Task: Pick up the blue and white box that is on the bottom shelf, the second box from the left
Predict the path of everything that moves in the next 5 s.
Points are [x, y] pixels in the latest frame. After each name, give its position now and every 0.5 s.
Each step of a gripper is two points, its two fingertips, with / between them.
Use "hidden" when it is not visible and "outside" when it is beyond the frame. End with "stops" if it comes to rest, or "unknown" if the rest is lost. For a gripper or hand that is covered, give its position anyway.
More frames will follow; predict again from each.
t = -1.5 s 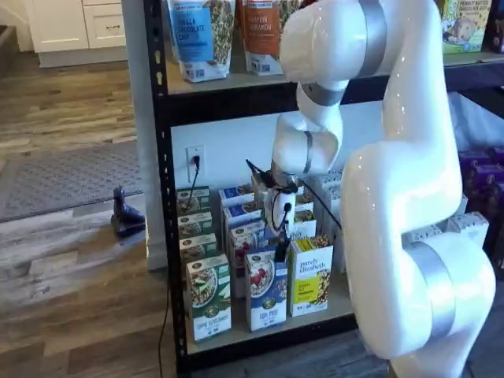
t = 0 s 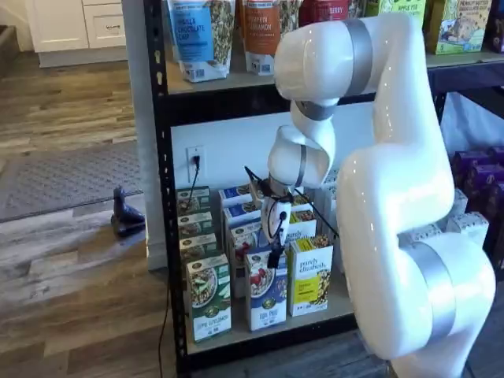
robot gripper: [272, 268]/[264, 246] [272, 266]/[264, 246] [272, 265]/[264, 246] [270, 267]/[264, 250] [270, 272]/[264, 256] [271, 280]/[265, 263] [272, 286]/[266, 269] [272, 284]/[268, 273] stops

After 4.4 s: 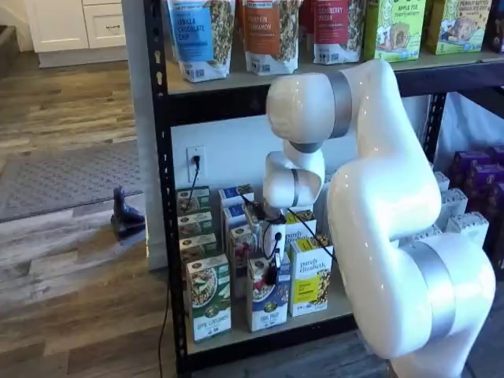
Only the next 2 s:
blue and white oatmeal box: [269, 293] [269, 294] [271, 293] [272, 295] [279, 292]
robot gripper: [271, 284]/[268, 275] [270, 283]/[267, 275] [272, 280]/[269, 272] [274, 283]/[270, 274] [281, 279]/[276, 270]

